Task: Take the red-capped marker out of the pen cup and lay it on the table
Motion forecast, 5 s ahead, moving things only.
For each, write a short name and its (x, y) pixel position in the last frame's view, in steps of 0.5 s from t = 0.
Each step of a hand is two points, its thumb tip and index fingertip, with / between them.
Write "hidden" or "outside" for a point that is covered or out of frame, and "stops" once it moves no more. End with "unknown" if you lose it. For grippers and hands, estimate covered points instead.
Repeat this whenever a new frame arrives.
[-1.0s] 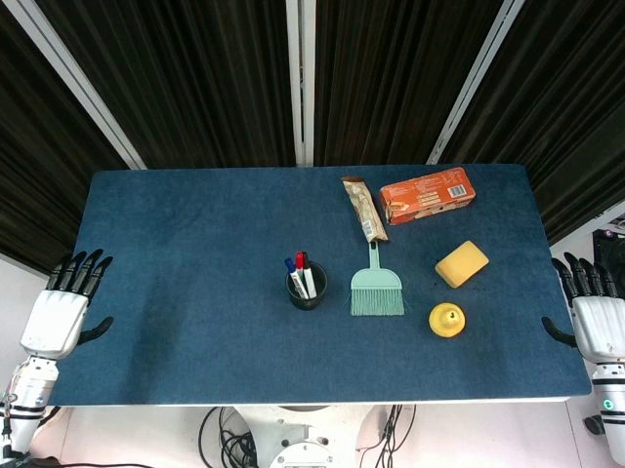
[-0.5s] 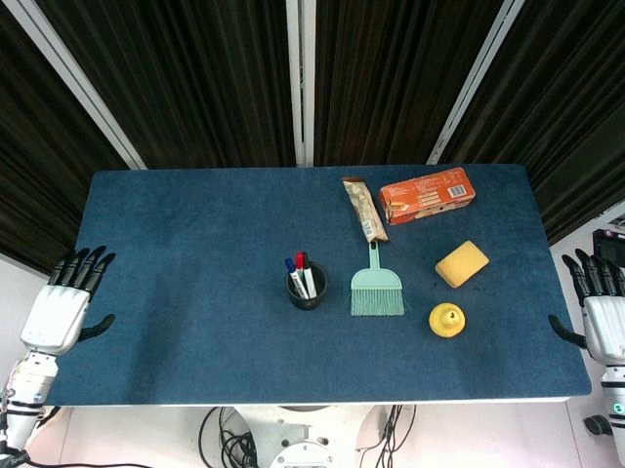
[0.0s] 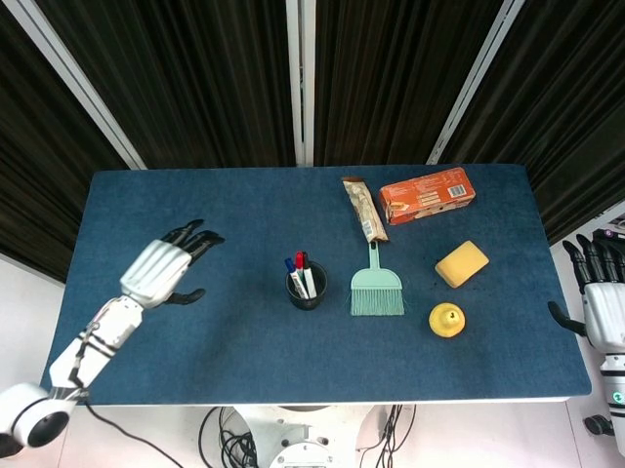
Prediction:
red-capped marker: (301, 275) (301, 275) (301, 275) (301, 275) (302, 274) (302, 274) (302, 276) (302, 273) (295, 252) (239, 238) (227, 270)
left robot hand: (204, 292)/(224, 240) (254, 281)/(271, 240) (278, 270)/(291, 237) (289, 272)/(298, 249) (294, 265)/(298, 252) (296, 266)/(302, 252) (298, 267)/(303, 254) (295, 267)/(299, 253) (288, 250)/(290, 236) (230, 239)/(231, 225) (216, 265)/(219, 249)
right robot hand: (550, 303)/(564, 242) (553, 305)/(567, 244) (555, 310)/(569, 249) (558, 310)/(571, 249) (561, 311)/(574, 251) (562, 312)/(575, 252) (563, 312)/(578, 252) (563, 312)/(578, 252) (563, 311)/(577, 251) (557, 311)/(569, 252) (557, 312)/(570, 251)

